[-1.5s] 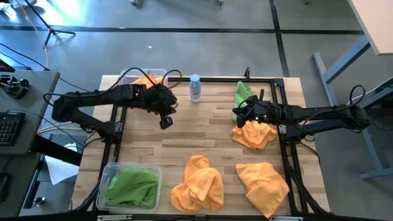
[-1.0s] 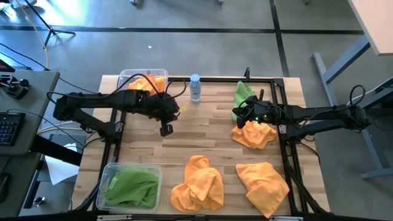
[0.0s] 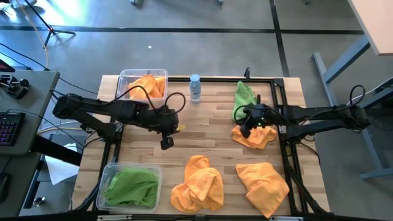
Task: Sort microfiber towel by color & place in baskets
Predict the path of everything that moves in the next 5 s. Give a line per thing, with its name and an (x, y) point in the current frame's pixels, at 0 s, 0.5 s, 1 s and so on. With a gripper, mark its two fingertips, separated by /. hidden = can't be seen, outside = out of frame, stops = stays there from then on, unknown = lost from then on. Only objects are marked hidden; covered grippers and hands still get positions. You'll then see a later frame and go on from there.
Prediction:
orange microfiber towel: (254, 134) (254, 134) (254, 134) (254, 134) (254, 134) (247, 132) (239, 128) (233, 123) (229, 126) (226, 129) (224, 130)
robot's left gripper: (180, 131)/(180, 131) (185, 136)/(185, 136) (185, 133)/(185, 133) (183, 133)/(183, 133) (183, 135)/(183, 135) (191, 134)/(191, 134) (203, 123)/(205, 128) (226, 119)/(228, 129) (233, 117)/(236, 127) (233, 120)/(235, 129) (231, 124)/(231, 124)
robot's right gripper: (236, 123)/(237, 122) (245, 123)/(245, 122) (256, 135)/(256, 135) (260, 139)/(262, 138) (250, 141)/(256, 135) (254, 140)/(255, 139) (241, 129)/(241, 128) (240, 122)/(240, 122) (236, 125)/(236, 125) (231, 125)/(231, 125) (233, 126)/(233, 123)

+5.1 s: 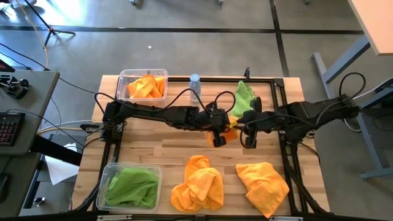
orange microfiber towel: (223, 130) (195, 112) (167, 95) (145, 81) (144, 83) (144, 85) stops
robot's left gripper: (229, 123)/(230, 124) (207, 103)/(207, 104) (165, 81)/(165, 81) (146, 72)/(146, 72) (149, 83)/(149, 83) (147, 82)/(148, 82) (144, 84)/(145, 84) (146, 86)/(146, 86) (147, 85)/(149, 85) (144, 80)/(150, 80) (140, 84)/(146, 85)
robot's right gripper: (235, 127)/(235, 123) (240, 128)/(241, 122) (239, 120)/(242, 114) (240, 109)/(245, 105) (241, 105)/(246, 102) (241, 104)/(246, 101) (241, 106)/(246, 103) stops

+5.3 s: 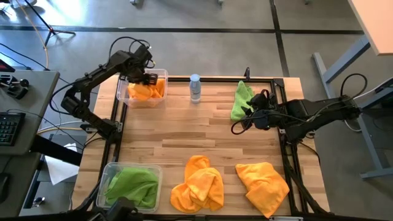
robot's left gripper: (140, 82)/(146, 83) (141, 81)/(146, 81) (139, 80)/(145, 81) (138, 83)/(146, 84) (138, 77)/(147, 78) (134, 78)/(143, 80) (136, 89)/(145, 90) (139, 92)/(147, 92) (139, 92)/(147, 93) (135, 88)/(144, 87) (140, 80)/(147, 82)

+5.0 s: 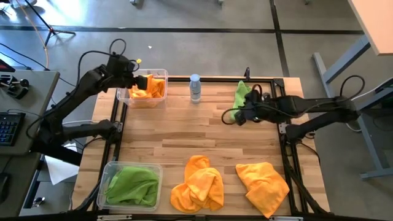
green microfiber towel: (245, 103) (245, 103) (245, 103) (244, 105) (243, 108) (239, 112) (226, 119) (226, 131) (230, 122) stops
robot's left gripper: (140, 80)/(147, 82) (157, 84)/(158, 84) (161, 89)/(161, 89) (161, 89)/(161, 89) (162, 90)/(162, 90) (179, 99)/(181, 105) (209, 108)/(211, 117) (232, 123)/(233, 132) (232, 122)/(235, 131) (234, 119)/(236, 129) (236, 121)/(238, 131)
robot's right gripper: (239, 107)/(244, 104) (242, 104)/(246, 101) (241, 109)/(245, 105) (240, 111)/(244, 108) (241, 120)/(244, 118) (239, 116)/(239, 116) (239, 120)/(239, 120) (236, 127)/(236, 127) (235, 125)/(235, 125) (235, 123)/(235, 123) (237, 123)/(237, 123)

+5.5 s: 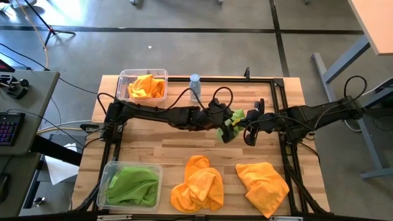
green microfiber towel: (230, 125) (231, 124) (227, 128) (223, 130) (223, 131) (212, 132) (179, 149) (147, 170) (135, 183) stops
robot's left gripper: (234, 113)/(239, 123) (235, 114)/(240, 128) (235, 117)/(240, 132) (231, 118)/(235, 131) (234, 125)/(235, 125) (226, 124)/(226, 125) (191, 136)/(191, 136) (160, 164)/(160, 164) (144, 186)/(144, 186) (139, 184)/(139, 184) (139, 185)/(139, 185)
robot's right gripper: (237, 123)/(237, 123) (237, 122)/(237, 122) (231, 126)/(231, 126) (233, 124)/(233, 124) (235, 125)/(235, 123) (243, 122)/(244, 115) (246, 124)/(249, 119) (237, 131)/(239, 128) (229, 144)/(230, 143) stops

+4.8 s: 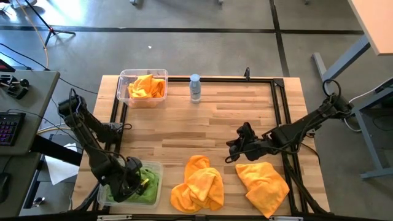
robot's left gripper: (139, 184)/(139, 184) (144, 195)/(144, 195) (143, 196)/(146, 197) (139, 195)/(145, 197) (131, 185)/(137, 187) (131, 184)/(136, 187) (130, 184)/(136, 187) (130, 184)/(136, 187) (132, 181)/(140, 185) (126, 185)/(135, 190) (126, 186)/(135, 191)

